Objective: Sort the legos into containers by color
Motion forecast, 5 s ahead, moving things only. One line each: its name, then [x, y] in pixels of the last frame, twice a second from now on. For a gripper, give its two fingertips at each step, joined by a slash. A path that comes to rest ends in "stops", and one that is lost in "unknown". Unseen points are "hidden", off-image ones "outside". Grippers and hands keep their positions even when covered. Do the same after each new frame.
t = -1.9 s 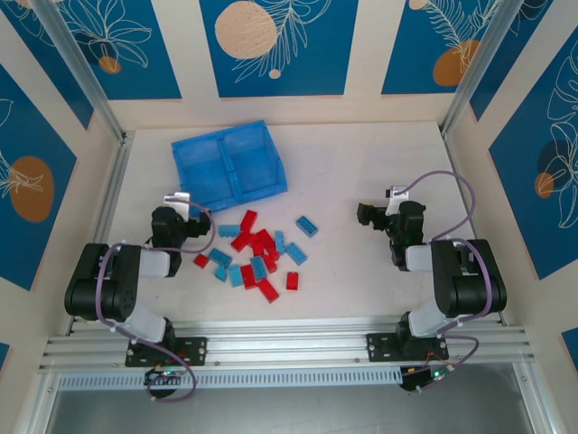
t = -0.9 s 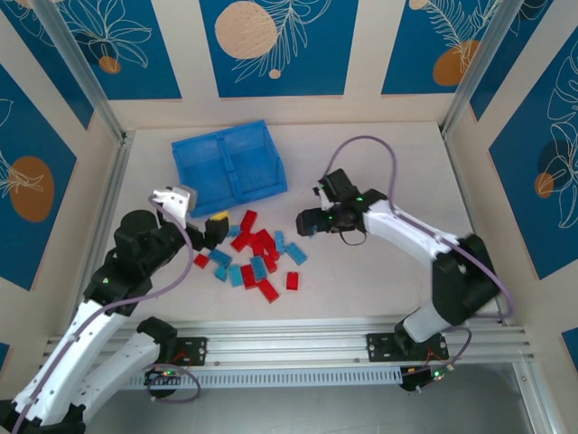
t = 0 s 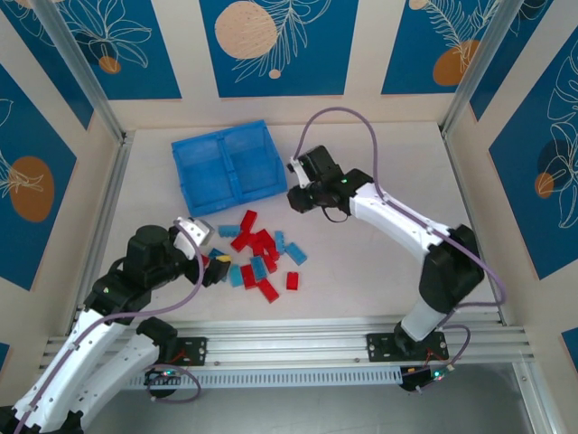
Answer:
small red lego brick: [201, 260] [201, 260] [201, 260] [201, 260] [201, 260] [201, 260] [200, 262] hidden hidden [211, 195] [211, 195]
robot's left gripper: [202, 233]/[229, 256] [186, 228]/[218, 246] [182, 227]/[215, 243] [181, 229]/[215, 241] [193, 242]/[224, 236] [184, 263]/[204, 249] [192, 264]/[207, 252] [194, 268]/[201, 262] [192, 197]/[199, 193] [204, 192]/[213, 188] [197, 182]/[210, 176]
robot's right gripper: [294, 199]/[301, 196] [251, 158]/[258, 156] [247, 169]/[260, 166] [255, 160]/[268, 157] [290, 233]/[307, 226] [289, 235]/[307, 230] [286, 235]/[304, 230] [284, 236]/[302, 230] [275, 238]/[293, 231] [277, 238]/[296, 231] [279, 236]/[298, 229]

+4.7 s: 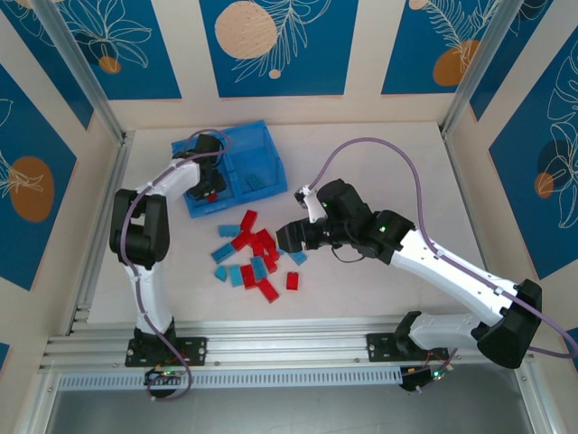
blue lego brick: [295, 253] [295, 253] [295, 253] hidden hidden hidden [249, 184] stops
robot's left gripper: [203, 194]/[215, 189] [199, 175]/[215, 170] [206, 236]/[229, 248] [198, 237]/[228, 253] [177, 232]/[211, 245] [176, 232]/[210, 245] [175, 231]/[210, 244] [187, 244]/[218, 240] [261, 267]/[285, 268] [286, 278]/[300, 280] [283, 253]/[293, 253]
robot's right gripper: [278, 237]/[297, 230] [283, 236]/[304, 228] [287, 254]/[305, 244] [293, 248]/[300, 244] [256, 161]/[265, 157] [251, 163]/[259, 159] [239, 155]/[255, 148] [262, 218]/[280, 206] [301, 232]/[326, 230] [338, 224]/[363, 230] [335, 225]/[359, 231]

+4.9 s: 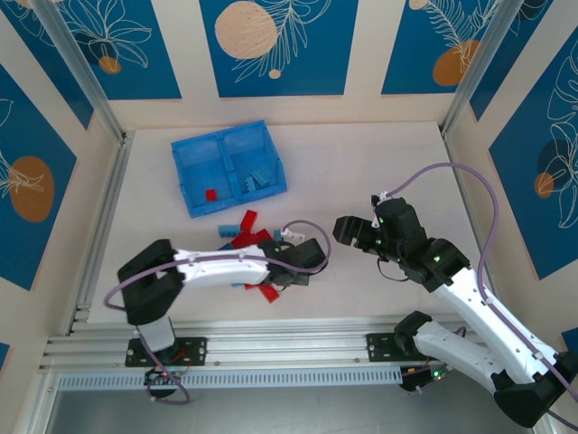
blue lego brick: [279, 241] [279, 241] [279, 241] [279, 241] [279, 241] [281, 241] hidden hidden hidden hidden [258, 156]
robot's left gripper: [288, 268]/[298, 269] [214, 180]/[223, 177] [203, 187]/[213, 183] [199, 175]/[212, 169] [223, 229]/[238, 236] [217, 248]/[233, 261] [202, 239]/[230, 259] [181, 234]/[214, 250] [180, 233]/[214, 250] [181, 233]/[215, 248] [228, 222]/[254, 226]
robot's right gripper: [338, 226]/[363, 232] [326, 225]/[348, 229] [322, 231]/[344, 233] [310, 234]/[333, 236] [278, 234]/[297, 233] [275, 235]/[287, 234] [282, 223]/[288, 222] [243, 145]/[248, 142] [243, 155]/[252, 148] [251, 142]/[263, 134] [277, 236]/[295, 227]

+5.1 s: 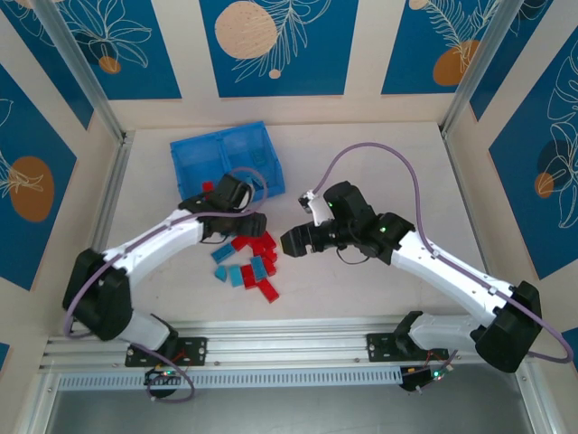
red lego brick: hidden [248, 221] hidden hidden hidden [203, 176] hidden [197, 175] stops
blue lego brick: [229, 231] [229, 231] [229, 231] [229, 231] [229, 231] [229, 231] [229, 231] [229, 231] hidden hidden [238, 165]
robot's left gripper: [235, 222]/[260, 226] [241, 214]/[260, 220] [247, 219]/[257, 222] [235, 184]/[245, 186] [191, 160]/[200, 157] [190, 161]/[204, 156] [198, 173]/[212, 172] [186, 238]/[209, 248] [183, 237]/[215, 251] stops
robot's right gripper: [282, 243]/[301, 235] [286, 238]/[306, 230] [286, 237]/[308, 230] [290, 232]/[312, 226] [290, 231]/[313, 225] [294, 229]/[317, 223] [281, 239]/[304, 233] [227, 236]/[243, 220] [227, 234]/[234, 226] [230, 224]/[235, 219] [241, 161]/[249, 157]

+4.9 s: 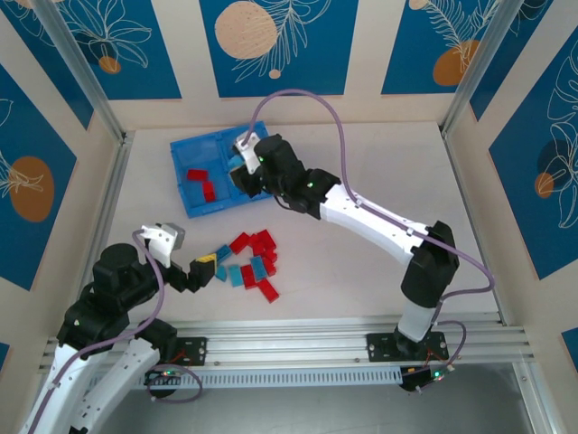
robot's left gripper: [185, 236]/[215, 254] [185, 236]/[215, 254] [184, 236]/[215, 254] [183, 235]/[215, 250] [202, 240]/[232, 246] [220, 248]/[243, 255] [229, 240]/[245, 247] [236, 241]/[245, 246] [235, 239]/[244, 243] [208, 190]/[218, 191] [199, 154]/[208, 153]
robot's right gripper: [236, 172]/[242, 167] [240, 157]/[247, 155] [236, 158]/[250, 156] [240, 140]/[257, 137] [277, 223]/[293, 217] [288, 239]/[306, 234] stops

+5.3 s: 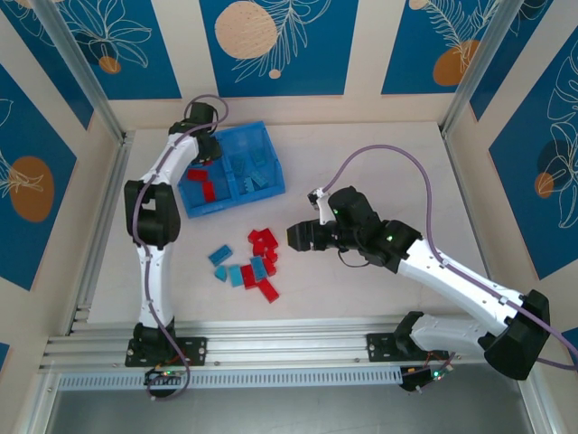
red lego brick: [208, 160] [213, 175] [213, 175] [213, 175] [213, 175] [213, 175] hidden hidden hidden [213, 175] [213, 175]
red lego brick: [268, 239] [268, 239] [268, 239] hidden hidden [236, 200] [214, 185] [198, 178] [203, 200] stops
robot's left gripper: [200, 158]/[211, 155] [199, 161]/[211, 156] [215, 215]/[228, 221] [200, 240]/[220, 253] [193, 234]/[223, 252] [142, 227]/[183, 231] [120, 232]/[163, 230] [124, 232]/[167, 231] [125, 232]/[167, 230] [180, 235]/[215, 242] [204, 248]/[232, 256]
robot's right gripper: [288, 234]/[306, 229] [291, 234]/[309, 229] [270, 246]/[288, 238] [266, 246]/[281, 239] [270, 242]/[278, 238] [224, 205]/[233, 200] [193, 181]/[201, 177] [196, 183]/[206, 178] [192, 173]/[205, 167] [251, 232]/[265, 214] [272, 260]/[287, 240]

